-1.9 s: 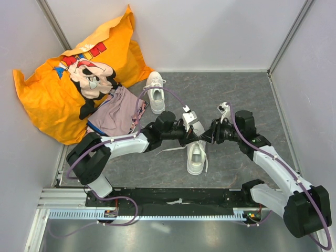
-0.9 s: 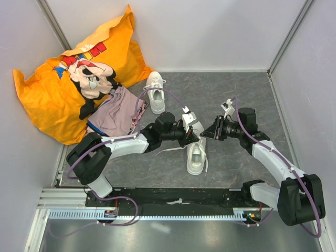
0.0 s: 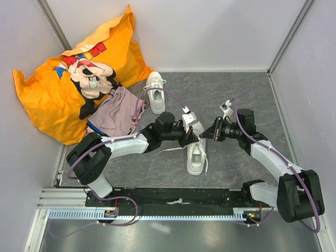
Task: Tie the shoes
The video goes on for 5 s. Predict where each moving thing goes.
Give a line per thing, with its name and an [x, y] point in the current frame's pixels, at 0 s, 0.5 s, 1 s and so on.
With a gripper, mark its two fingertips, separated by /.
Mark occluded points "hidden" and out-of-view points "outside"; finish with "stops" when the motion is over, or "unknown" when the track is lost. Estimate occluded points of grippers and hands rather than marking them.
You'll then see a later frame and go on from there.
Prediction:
robot's left gripper: [199, 139]/[199, 139] [192, 138]/[194, 143] [180, 130]/[181, 140] [190, 131]/[189, 140] [191, 134]/[191, 138] [191, 135]/[191, 135] [182, 139]/[182, 139] [176, 135]/[176, 135] [183, 139]/[183, 139] [187, 139]/[187, 139] [183, 137]/[183, 137]
robot's right gripper: [200, 136]/[200, 136] [200, 137]/[200, 137] [201, 137]/[201, 137] [201, 138]/[201, 138] [201, 138]/[201, 138] [202, 137]/[202, 137] [208, 139]/[208, 139] [214, 139]/[214, 139] [202, 135]/[206, 136] [198, 136]/[202, 137] [207, 133]/[207, 133]

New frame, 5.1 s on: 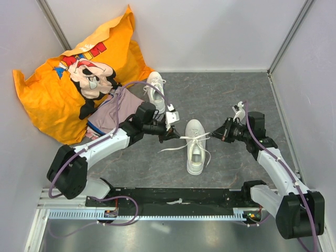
robot's left gripper: [180, 136]/[180, 136] [176, 137]/[176, 137] [175, 137]/[175, 137] [175, 137]/[175, 137] [176, 137]/[176, 137] [178, 132]/[178, 132] [180, 128]/[181, 134] [190, 132]/[190, 138] [193, 137]/[193, 139] [193, 139]/[193, 139] [190, 134]/[190, 134]
robot's right gripper: [210, 134]/[210, 134] [219, 138]/[219, 138] [224, 140]/[224, 140] [226, 142]/[226, 142] [223, 142]/[223, 142] stops

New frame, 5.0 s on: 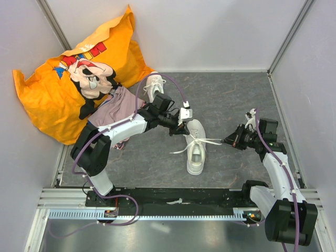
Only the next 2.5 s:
robot's left gripper: [189, 133]/[189, 133] [187, 131]/[187, 131] [185, 129]/[185, 129] [183, 128]/[183, 128] [182, 128]/[182, 128] [176, 115]/[179, 127]
robot's right gripper: [222, 141]/[222, 141] [222, 141]/[222, 141] [222, 141]/[222, 141] [222, 141]/[222, 141] [222, 141]/[222, 141] [220, 126]/[228, 129]

